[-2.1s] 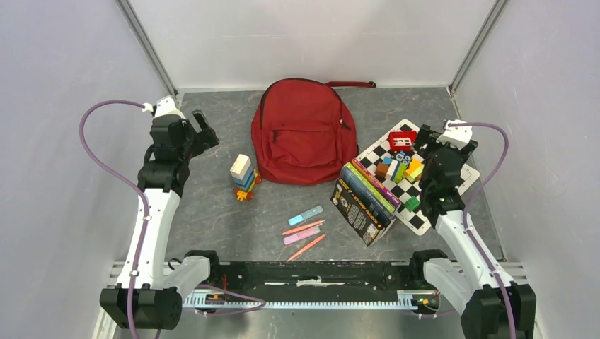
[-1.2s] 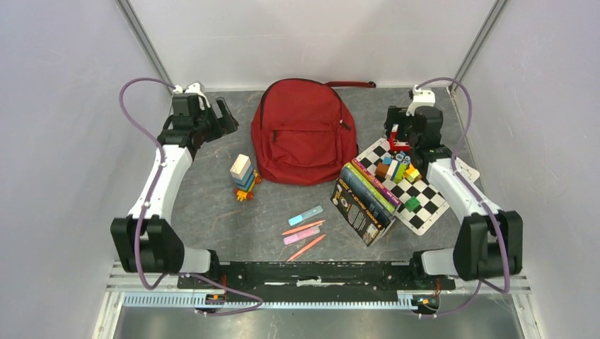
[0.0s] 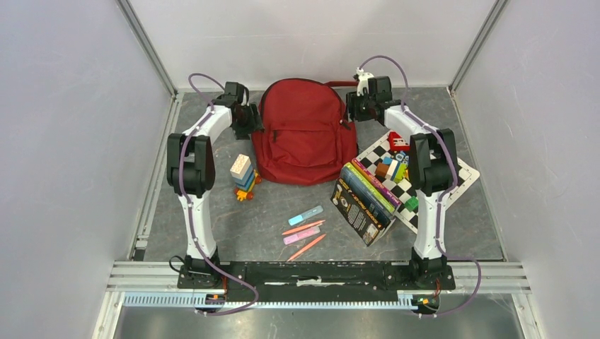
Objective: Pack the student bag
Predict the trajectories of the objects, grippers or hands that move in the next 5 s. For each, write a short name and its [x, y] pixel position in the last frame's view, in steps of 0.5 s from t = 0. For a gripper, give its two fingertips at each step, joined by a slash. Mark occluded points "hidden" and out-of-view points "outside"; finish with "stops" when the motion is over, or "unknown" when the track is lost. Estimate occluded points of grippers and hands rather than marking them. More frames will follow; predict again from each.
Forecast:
robot's left gripper: [251, 138]/[265, 132] [259, 140]/[261, 139] [263, 125]/[263, 125] [261, 116]/[276, 111] [245, 131]/[263, 127] [259, 142]/[259, 142] [263, 108]/[263, 108] [256, 107]/[275, 104] [291, 123]/[309, 131] [292, 153]/[308, 164] [294, 158]/[294, 158]
robot's right gripper: [344, 118]/[355, 116] [339, 130]/[349, 127] [351, 133]/[351, 133] [352, 139]/[352, 139] [354, 136]/[354, 136] [360, 137]/[360, 137] [346, 154]/[346, 154] [339, 149]/[350, 146] [335, 147]/[347, 142] [338, 155]/[347, 151] [348, 151]/[348, 151]

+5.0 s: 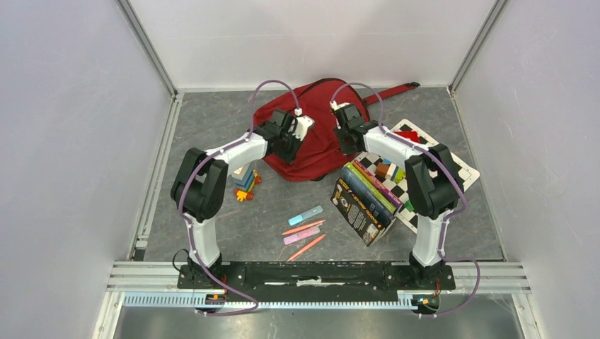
robot's left gripper: [294, 158]/[294, 158] [290, 153]/[290, 153] [282, 137]/[292, 145] [305, 122]/[319, 133] [322, 136]/[336, 144] [342, 151]/[348, 155] [342, 156]/[342, 156] [335, 158]/[335, 158] [320, 153]/[332, 162] [253, 133]/[274, 131] [261, 149]/[261, 149]
robot's right gripper: [348, 149]/[348, 149] [363, 133]/[363, 133] [366, 127]/[366, 127] [350, 135]/[350, 135] [350, 135]/[350, 135] [352, 138]/[352, 138] [363, 135]/[363, 135] [366, 122]/[366, 122] [367, 114]/[367, 114] [376, 126]/[376, 126] [375, 127]/[375, 127]

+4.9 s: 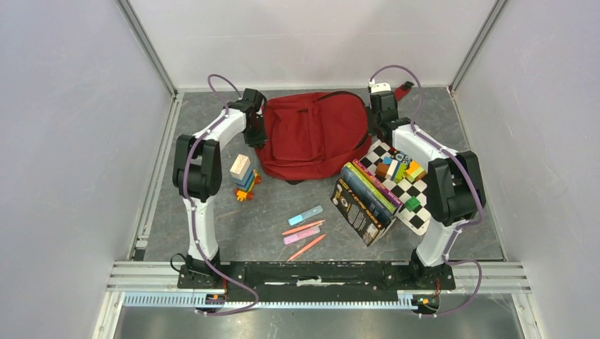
robot's left gripper: [261, 148]/[263, 147] [263, 129]/[263, 129] [268, 114]/[288, 111] [343, 131]/[357, 137] [340, 140]/[353, 144] [346, 156]/[346, 156] [332, 160]/[332, 160] [323, 155]/[331, 160] [338, 137]/[354, 145] [348, 135]/[364, 138] [346, 134]/[362, 136]
robot's right gripper: [376, 125]/[376, 125] [370, 142]/[370, 142] [363, 140]/[363, 140] [359, 138]/[359, 138] [360, 138]/[360, 138] [366, 134]/[366, 134] [370, 119]/[370, 119] [365, 113]/[365, 113] [364, 121]/[364, 121] [361, 117]/[361, 117] [360, 115]/[360, 115]

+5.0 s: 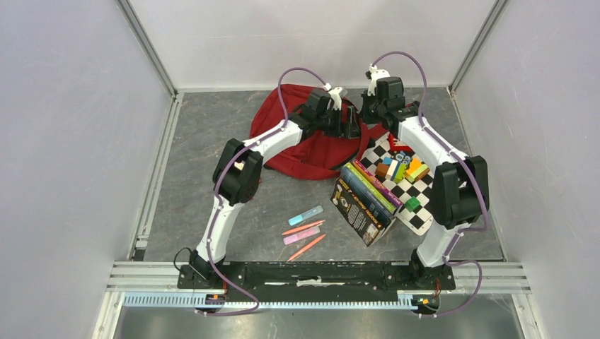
red backpack: [309, 133] [309, 133] [309, 134] [309, 136] [308, 138] [306, 140] [305, 140] [304, 140] [302, 139] [300, 138] [296, 133]
robot's left gripper: [346, 134]/[362, 136] [352, 136]/[358, 136] [350, 138]/[350, 138] [345, 145]/[345, 145] [342, 145]/[342, 145] [334, 141]/[334, 141] [331, 140]/[331, 140] [317, 129]/[317, 129] [305, 121]/[305, 121] [298, 119]/[298, 119] [256, 96]/[256, 96]
robot's right gripper: [360, 115]/[360, 115] [357, 118]/[357, 118] [359, 120]/[359, 120] [357, 115]/[357, 115] [351, 114]/[351, 114] [344, 112]/[344, 112] [335, 107]/[335, 107] [336, 105]/[348, 103] [349, 117]/[367, 112] [356, 130]/[356, 130] [368, 120]/[368, 120]

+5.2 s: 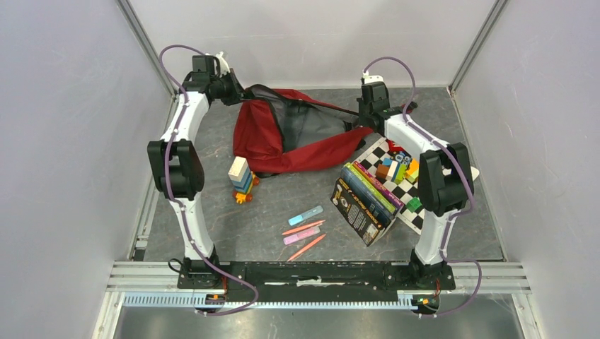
robot's left gripper: [249, 98]/[249, 98] [254, 109]/[254, 109] [248, 118]/[260, 111] [262, 109]/[278, 101] [259, 122]/[277, 112] [263, 127]/[280, 116] [268, 127]/[283, 116] [272, 130]/[274, 129] stops
robot's right gripper: [367, 119]/[367, 119] [360, 120]/[370, 119] [331, 125]/[347, 118] [301, 124]/[314, 118] [289, 136]/[301, 130] [281, 142]/[293, 134] [278, 141]/[290, 134] [285, 141]/[298, 133] [331, 127]/[347, 119] [360, 166]/[373, 160] [362, 172]/[373, 167]

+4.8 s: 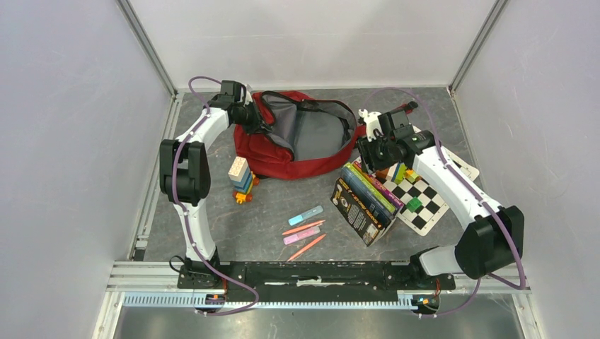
red backpack: [295, 136] [295, 136] [295, 136] [295, 136] [295, 134] [295, 131] [293, 129] [291, 128] [290, 126] stops
purple and orange Roald Dahl book: [375, 189] [375, 189] [376, 189] [378, 187] [390, 155] [357, 110] [316, 109] [307, 113] [299, 116] [296, 121] [292, 125]
robot's left gripper: [271, 131]/[271, 131] [271, 132]/[271, 132] [271, 132]/[271, 132] [271, 132]/[271, 132] [271, 126]/[271, 126] [273, 120]/[273, 120] [273, 113]/[273, 113] [274, 106]/[274, 106] stops
robot's right gripper: [362, 170]/[373, 165] [364, 175]/[373, 170] [367, 176]/[375, 173] [370, 184]/[373, 183] [387, 143]/[388, 142] [352, 102]/[353, 102] [323, 105]/[324, 106] [316, 115]/[317, 115] [302, 111]/[303, 112] [303, 125]/[304, 126] [292, 125]/[293, 125]

